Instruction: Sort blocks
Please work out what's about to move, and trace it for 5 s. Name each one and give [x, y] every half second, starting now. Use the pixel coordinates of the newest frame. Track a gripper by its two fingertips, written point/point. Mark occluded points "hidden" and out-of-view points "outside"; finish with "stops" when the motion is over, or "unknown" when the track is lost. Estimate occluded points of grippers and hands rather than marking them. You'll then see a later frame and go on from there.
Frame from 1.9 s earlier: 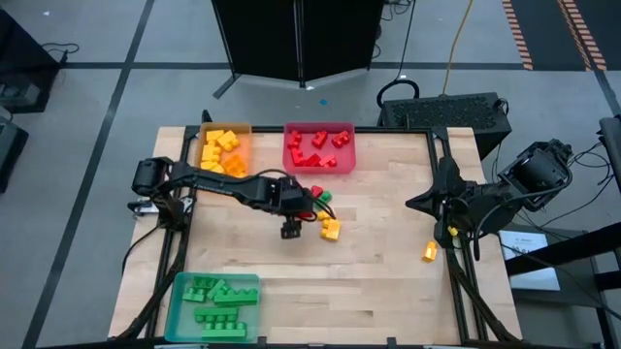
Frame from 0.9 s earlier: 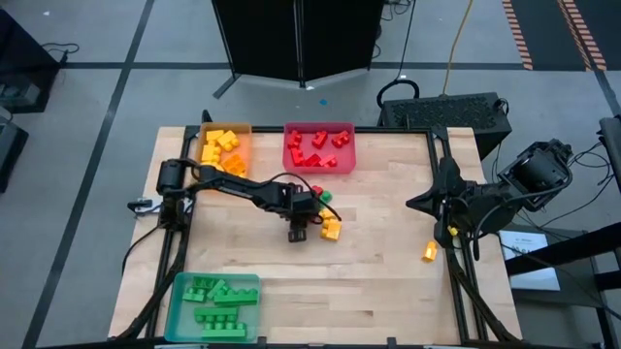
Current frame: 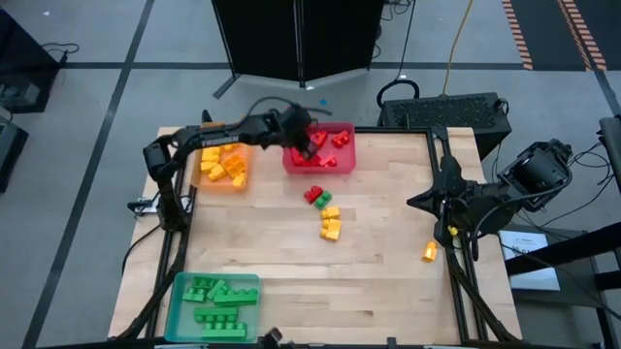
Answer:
red block: [313, 194] [313, 194] [313, 194] [313, 194] [314, 198] hidden [321, 143] [320, 144] hidden hidden hidden
small green block: [323, 200] [323, 200] [323, 200] [324, 200] [332, 202] [338, 203] stops
robot's left gripper: [303, 136]/[308, 141] [304, 136]/[317, 148] [311, 172]/[322, 187] [307, 179]/[319, 192] [311, 189]/[321, 202] [322, 197]/[327, 204] [315, 143]/[321, 149] [307, 141]/[323, 153] [317, 149]/[331, 165] [314, 153]/[327, 172] [299, 163]/[309, 185]
robot's right gripper: [407, 202]/[407, 202] [407, 200]/[407, 200] [407, 201]/[407, 201] [408, 201]/[408, 201] [408, 201]/[408, 201] [408, 200]/[408, 200] [408, 200]/[408, 200] [411, 207]/[411, 206] [423, 230]/[423, 230] [445, 247]/[445, 247] [443, 250]/[443, 250]

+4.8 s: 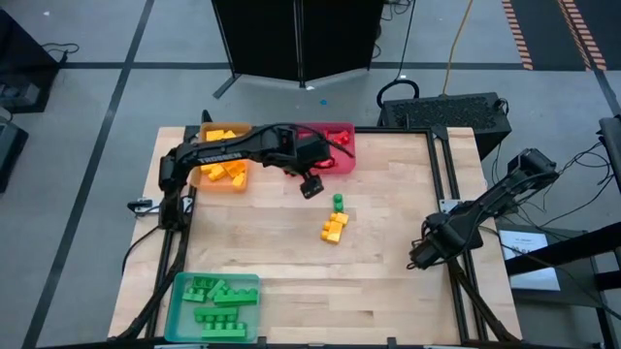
small yellow block: hidden hidden hidden [416, 240] [416, 240] hidden hidden [395, 238] hidden [344, 227] [344, 227]
robot's left gripper: [304, 160]/[315, 180] [296, 167]/[304, 189] [292, 166]/[297, 189] [285, 169]/[289, 193] [285, 170]/[289, 194] [285, 169]/[289, 194] [285, 169]/[289, 194] [285, 170]/[288, 195] [285, 170]/[288, 195] [284, 172]/[289, 197] [291, 189]/[295, 215]
robot's right gripper: [446, 247]/[446, 247] [443, 251]/[443, 251] [417, 253]/[417, 253] [365, 225]/[365, 225] [425, 223]/[425, 223] [422, 243]/[422, 243] [339, 233]/[339, 233] [406, 231]/[406, 231] [393, 239]/[393, 239] [327, 208]/[327, 208] [402, 219]/[402, 219]

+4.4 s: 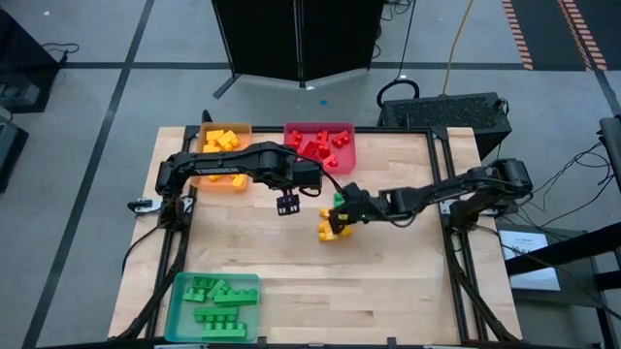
robot's left gripper: [285, 171]/[289, 195] [285, 183]/[289, 208] [322, 211]/[323, 236] [348, 218]/[355, 241] [322, 214]/[342, 224] [322, 234]/[343, 238] [323, 230]/[343, 232] [316, 232]/[335, 235] [319, 233]/[326, 235] [317, 236]/[317, 236] [326, 238]/[331, 250]
robot's right gripper: [330, 213]/[330, 213] [389, 212]/[389, 212] [414, 239]/[414, 239] [420, 252]/[420, 252] [424, 257]/[424, 257] [427, 261]/[427, 261] [432, 266]/[432, 266] [429, 264]/[429, 264] stops

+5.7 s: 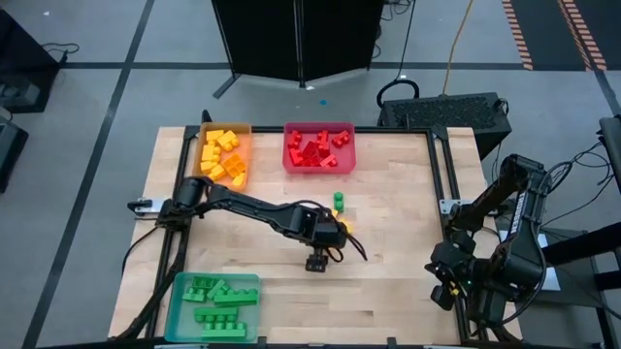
large yellow block: hidden hidden hidden hidden [335, 229] [332, 226] hidden hidden [227, 148] [227, 153] [227, 157]
robot's left gripper: [330, 233]/[327, 256] [331, 231]/[327, 253] [335, 223]/[331, 244] [336, 217]/[331, 239] [341, 216]/[337, 237] [337, 222]/[335, 241] [317, 196]/[319, 215] [242, 153]/[255, 166] [216, 145]/[232, 150] [207, 139]/[223, 147] [217, 148]/[237, 157]

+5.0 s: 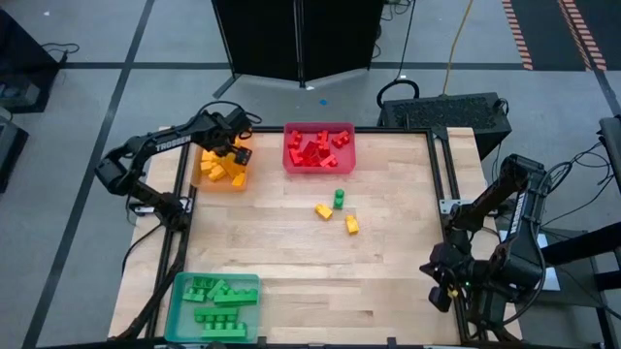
small yellow block: [324, 211] [324, 211] [324, 211] [324, 211] hidden hidden hidden [222, 150] hidden [227, 147] [227, 147]
robot's left gripper: [217, 148]/[237, 157] [234, 145]/[253, 159] [292, 158]/[307, 175] [316, 190]/[319, 214] [327, 204]/[321, 227] [324, 213]/[323, 221] [297, 170]/[300, 177] [234, 135]/[240, 139] [224, 137]/[239, 143] [292, 159]/[298, 177] [327, 166]/[339, 180]

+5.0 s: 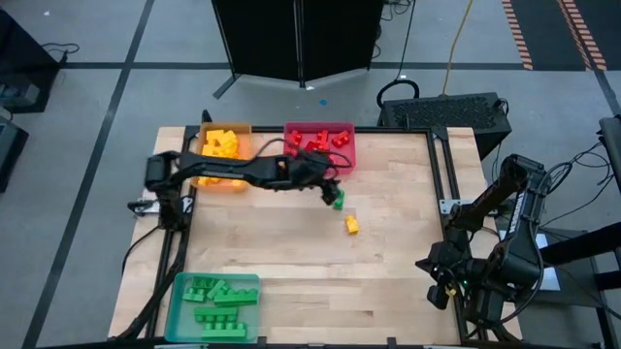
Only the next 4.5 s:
small green block: [339, 199] hidden hidden hidden hidden hidden hidden [246, 284] stops
robot's left gripper: [327, 166]/[339, 180] [329, 187]/[345, 196] [334, 200]/[349, 208] [338, 205]/[344, 208] [303, 212]/[308, 217] [238, 278]/[242, 287] [212, 295]/[220, 312] [259, 245]/[274, 268] [334, 196]/[346, 218] [360, 208]/[351, 233]
robot's right gripper: [416, 263]/[416, 263] [416, 265]/[416, 265] [416, 265]/[416, 265] [416, 265]/[416, 265] [415, 264]/[415, 264] [415, 262]/[415, 262] [412, 272]/[412, 271] [410, 276]/[412, 272] stops

